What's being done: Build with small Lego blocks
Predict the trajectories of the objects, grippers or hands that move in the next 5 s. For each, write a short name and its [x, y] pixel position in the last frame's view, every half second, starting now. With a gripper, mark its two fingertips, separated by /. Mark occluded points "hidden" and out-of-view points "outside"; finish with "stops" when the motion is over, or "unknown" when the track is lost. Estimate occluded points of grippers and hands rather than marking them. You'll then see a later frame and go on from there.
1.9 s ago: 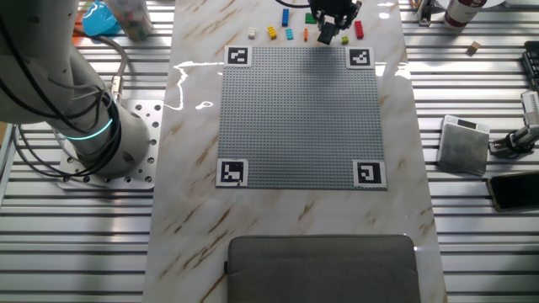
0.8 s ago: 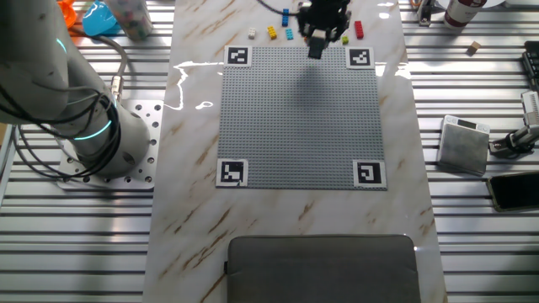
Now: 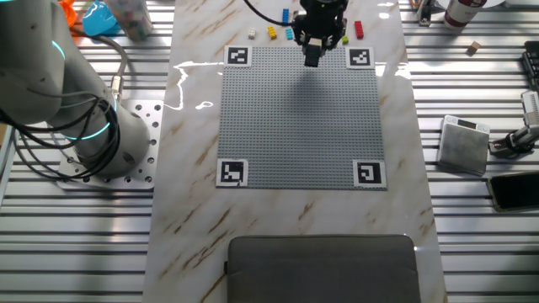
black Lego brick: [313, 55] [312, 55] [314, 67] [316, 79] [318, 85] [319, 88] [319, 89] [319, 93] [320, 98] [320, 101] [320, 102]
gripper: [307, 52]/[319, 54] [307, 52]/[318, 54] [307, 58]/[318, 60] [310, 79]/[322, 79] [314, 87]/[326, 87] [314, 86]/[326, 86] [314, 86]/[325, 87] [314, 93]/[325, 93] [314, 97]/[326, 98] stops

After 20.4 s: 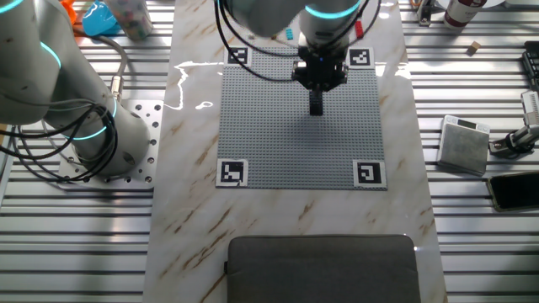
gripper: [316, 90]/[316, 90] [314, 75]/[321, 77] [312, 71]/[320, 72] [312, 71]/[319, 72] stops

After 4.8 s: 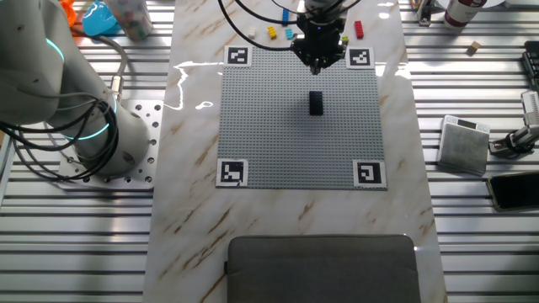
gripper: [316, 71]/[316, 71] [316, 71]/[316, 71] [316, 70]/[316, 70] [319, 58]/[319, 58] [320, 41]/[320, 41] [319, 29]/[319, 29] stops

